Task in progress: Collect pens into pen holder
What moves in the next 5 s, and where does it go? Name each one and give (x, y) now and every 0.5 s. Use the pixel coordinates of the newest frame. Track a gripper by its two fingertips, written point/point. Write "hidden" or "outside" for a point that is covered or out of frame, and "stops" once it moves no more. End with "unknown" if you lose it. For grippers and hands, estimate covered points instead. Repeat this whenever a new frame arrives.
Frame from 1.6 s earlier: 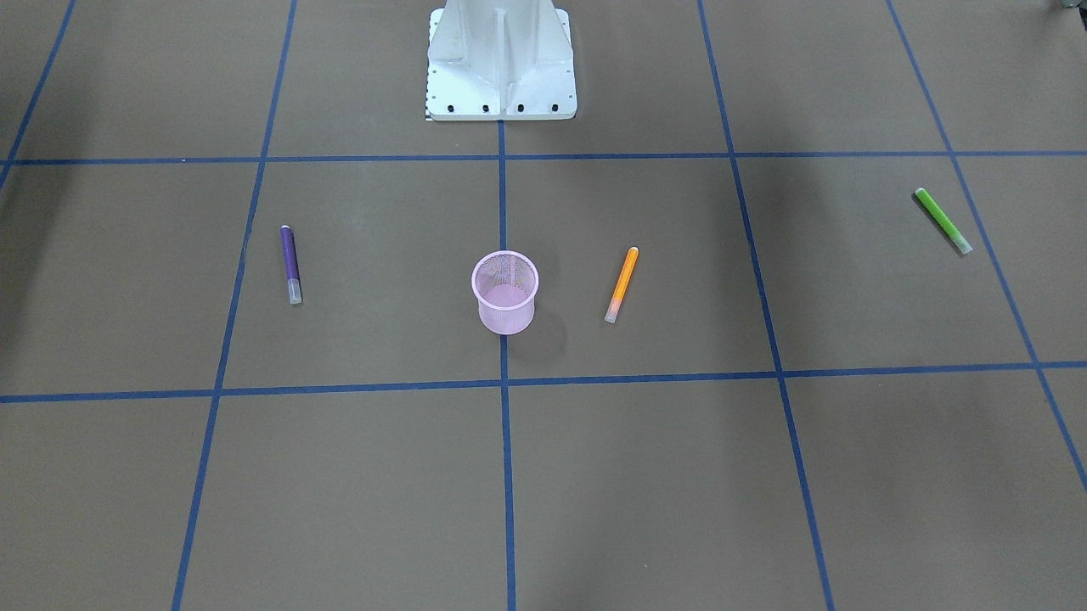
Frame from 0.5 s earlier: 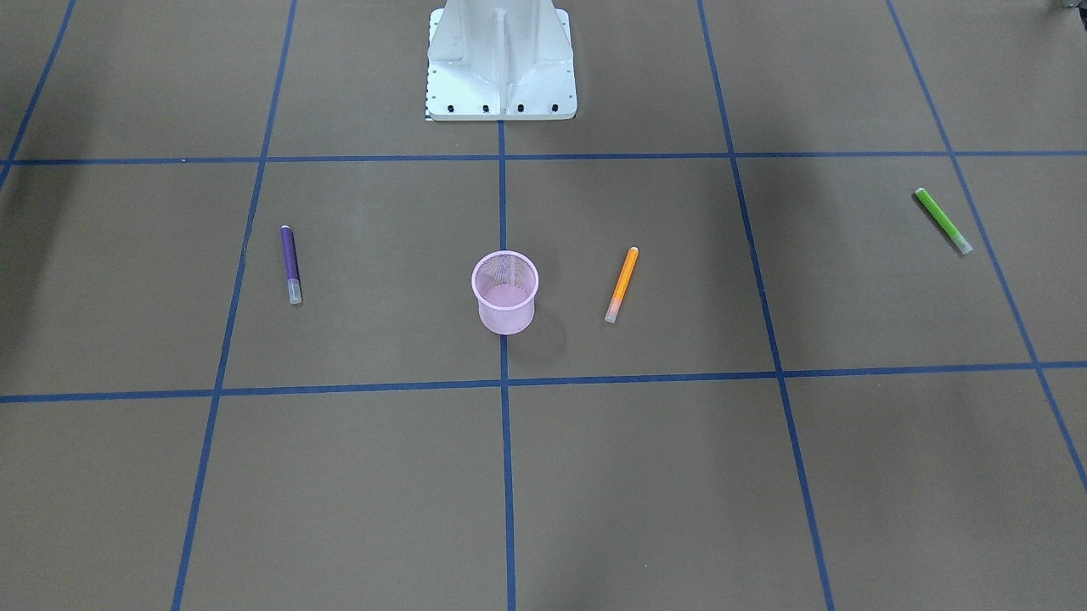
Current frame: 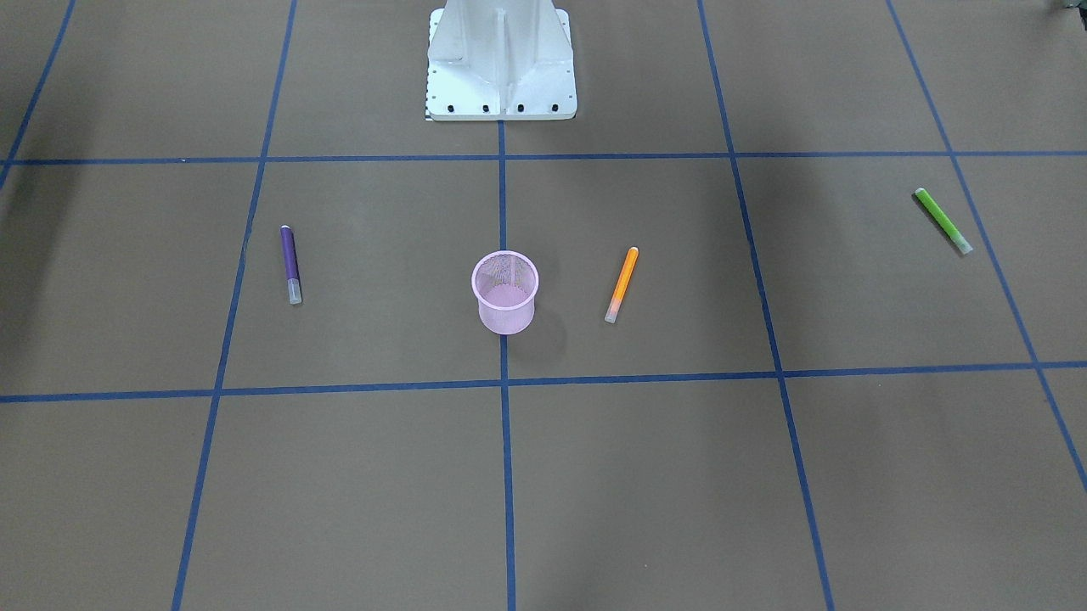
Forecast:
robot's left gripper: outside (1083, 217)/(1035, 233) (1026, 226)/(982, 243) (986, 233)/(943, 249) (972, 233)/(933, 248) (970, 231)/(937, 244) (968, 231)/(940, 241) stops

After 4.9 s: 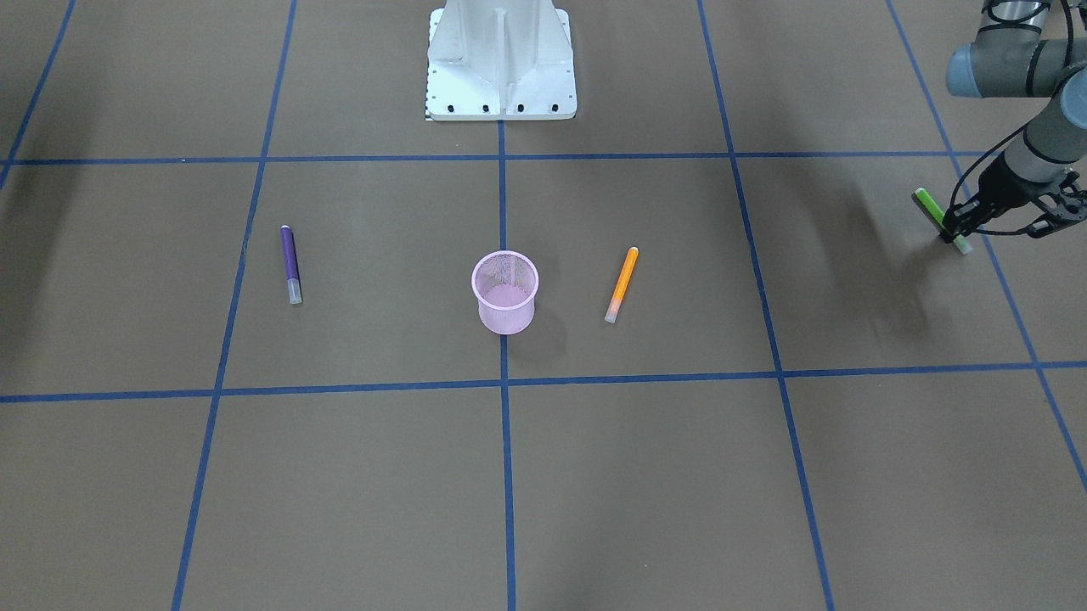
green pen: (943, 222) (937, 224) (926, 228) (849, 253) (772, 279) (698, 302) (655, 305) (613, 309) (605, 309) stops
robot's left gripper: (960, 234)/(944, 240) (956, 235)/(947, 239) (941, 245)/(932, 247) (911, 292)/(900, 292) (851, 326)/(837, 324) (708, 322)/(693, 318) (662, 325)/(646, 320) (618, 328)/(602, 323) stops

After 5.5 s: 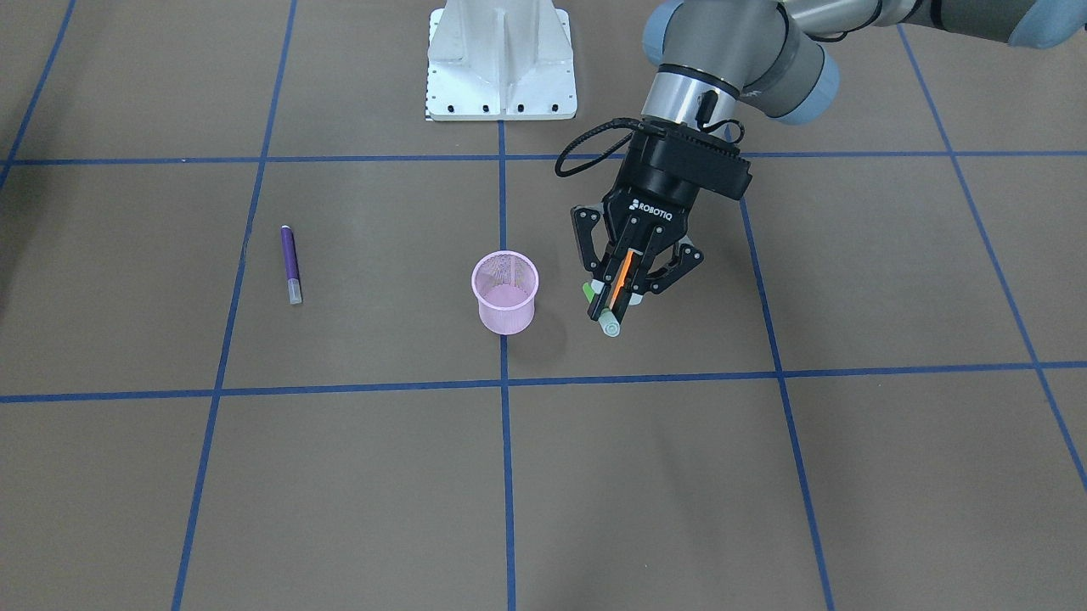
green pen: (601, 309) (603, 309) (605, 309) (605, 309) (604, 308) (583, 296) (525, 268) (506, 270) (503, 284) stops
yellow pen: hidden hidden hidden hidden hidden hidden hidden hidden (2, 294) (70, 305) (155, 319)
robot's left gripper: (609, 328)/(594, 323) (610, 328)/(595, 323) (612, 329)/(597, 324) (613, 328)/(598, 323) (614, 328)/(598, 323) (597, 317)/(582, 311) (522, 272)/(509, 266) (500, 293)/(487, 287) (504, 305)/(491, 300) (524, 298)/(478, 279) (583, 286)/(523, 259)
robot's right gripper: outside outside outside outside outside outside outside outside outside (14, 329)/outside (120, 338)/(106, 347)

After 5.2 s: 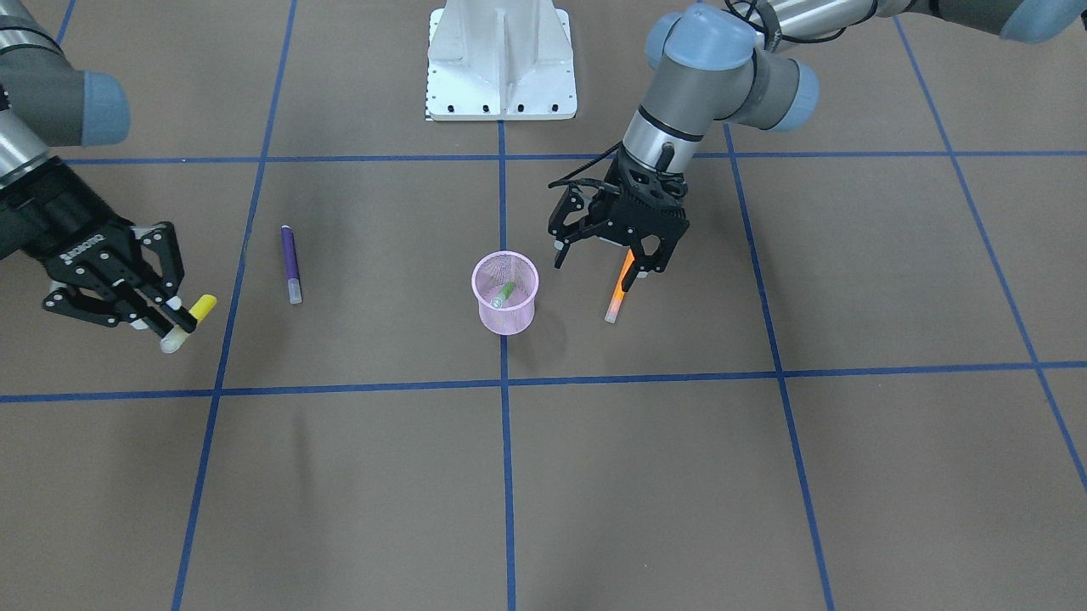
orange pen: (622, 285) (622, 285) (622, 285) (620, 285) (618, 285) (631, 291) (654, 300) (677, 310) (677, 304) (675, 298) (668, 289)
yellow pen: (188, 324) (283, 308) (337, 299) (363, 295) (364, 295) (395, 293) (444, 288) (492, 284) (504, 283) (511, 282) (516, 282)
robot's left gripper: (617, 290)/(555, 268) (653, 301)/(594, 289) (638, 302)/(586, 292) (629, 302)/(590, 294) (615, 301)/(605, 299) (625, 303)/(615, 301) (656, 317)/(645, 314) (677, 327)/(666, 324) (689, 333)/(678, 330) (689, 333)/(678, 330) (672, 310)/(660, 306)
robot's right gripper: (187, 331)/(173, 339) (311, 309)/(298, 318) (365, 299)/(352, 307) (372, 298)/(359, 306) (373, 297)/(360, 306) (391, 292)/(379, 301) (454, 293)/(441, 301) (503, 286)/(491, 293) (519, 269)/(508, 276) (514, 276)/(499, 285) (530, 248)/(475, 282)

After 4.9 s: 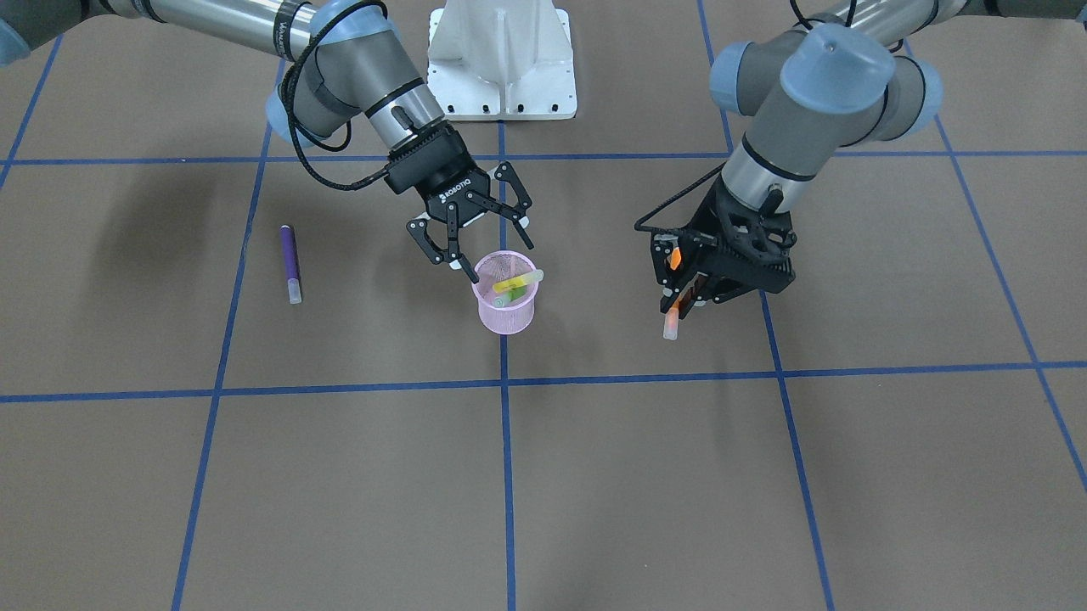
orange pen: (673, 292) (640, 273) (591, 253) (561, 247) (554, 256) (551, 263) (552, 266) (551, 266) (548, 265) (544, 263) (533, 267)
robot's left gripper: (676, 316)/(664, 312) (643, 291)/(630, 285) (592, 271)/(580, 262) (566, 271)/(555, 262) (558, 281)/(547, 273) (554, 281)/(543, 272) (553, 285)/(542, 277) (555, 286)/(544, 278) (555, 286)/(544, 278) (554, 285)/(543, 277) (521, 272)/(511, 264)
robot's right gripper: (532, 251)/(481, 283) (463, 257)/(399, 281) (364, 276)/(298, 282) (326, 284)/(263, 287) (317, 291)/(259, 294) (317, 283)/(268, 287) (311, 282)/(269, 287) (308, 281)/(277, 284) (307, 279)/(284, 282) (302, 277)/(292, 279) (296, 278)/(285, 280)

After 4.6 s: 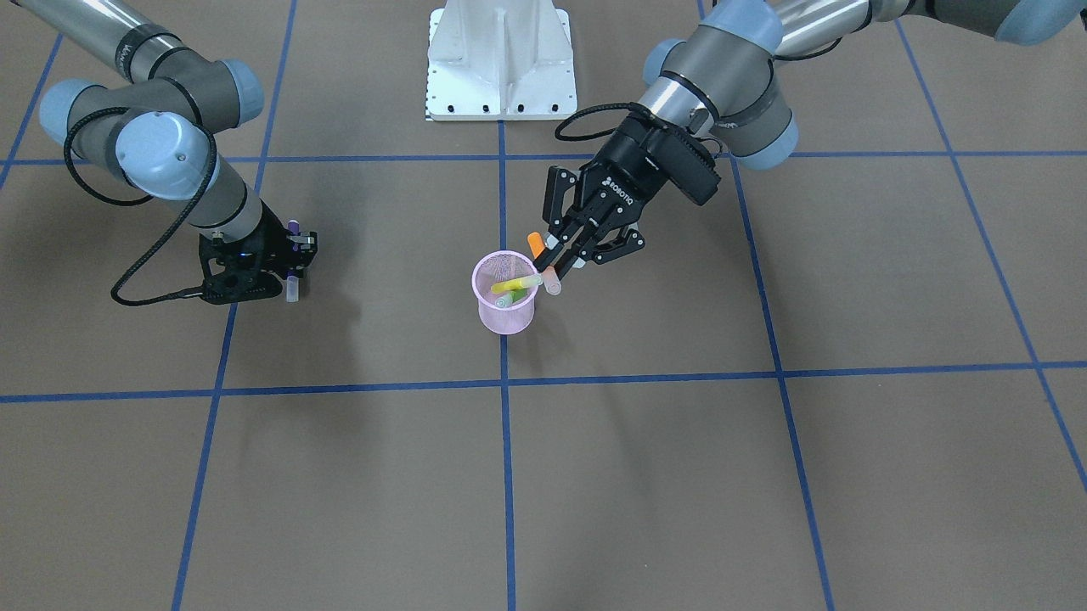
orange pen: (543, 263) (529, 269) (514, 275) (509, 285) stops
purple pen: (292, 261) (292, 265) (292, 269) (292, 270) (294, 269) (296, 269) (323, 265) (371, 260) (417, 258) (461, 263) (487, 269)
robot's left gripper: (547, 282)/(536, 273) (512, 278)/(502, 270) (510, 293)/(500, 285) (515, 307)/(505, 300) (507, 317)/(497, 310) (503, 312)/(486, 301) (509, 301)/(455, 261) (569, 343)/(511, 309) (729, 374)/(668, 352) (797, 379)/(737, 359) (812, 379)/(753, 360)
robot's right gripper: (301, 276)/(290, 278) (296, 280)/(285, 282) (301, 282)/(290, 284) (300, 281)/(288, 283) (302, 280)/(290, 282) (303, 278)/(291, 281) (320, 279)/(307, 283) (363, 271)/(350, 278) (440, 255)/(429, 263) (488, 263)/(477, 271) (500, 271)/(489, 278)

